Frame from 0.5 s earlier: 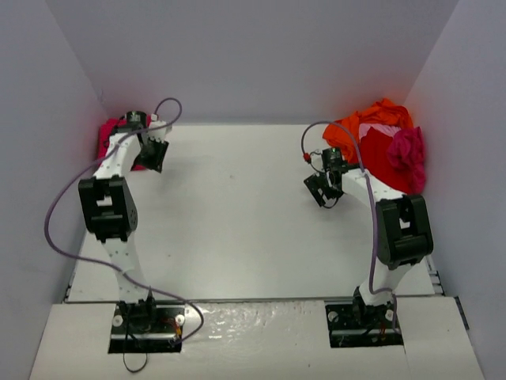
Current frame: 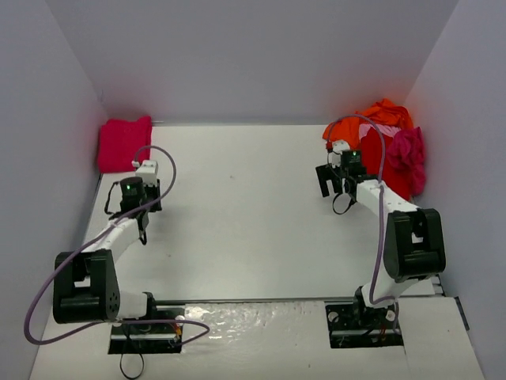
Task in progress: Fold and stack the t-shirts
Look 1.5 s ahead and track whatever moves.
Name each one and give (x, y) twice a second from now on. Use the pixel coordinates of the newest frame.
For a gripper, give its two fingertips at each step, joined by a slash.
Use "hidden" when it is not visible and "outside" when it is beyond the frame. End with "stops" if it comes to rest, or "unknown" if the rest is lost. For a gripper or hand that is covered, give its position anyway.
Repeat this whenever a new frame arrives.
left gripper: (148, 212)/(161, 211) (139, 222)/(164, 220) (134, 220)/(168, 217) (129, 221)/(173, 217)
right gripper: (326, 196)/(349, 191) (328, 209)/(366, 208) (329, 207)/(370, 209) (328, 215)/(369, 216)

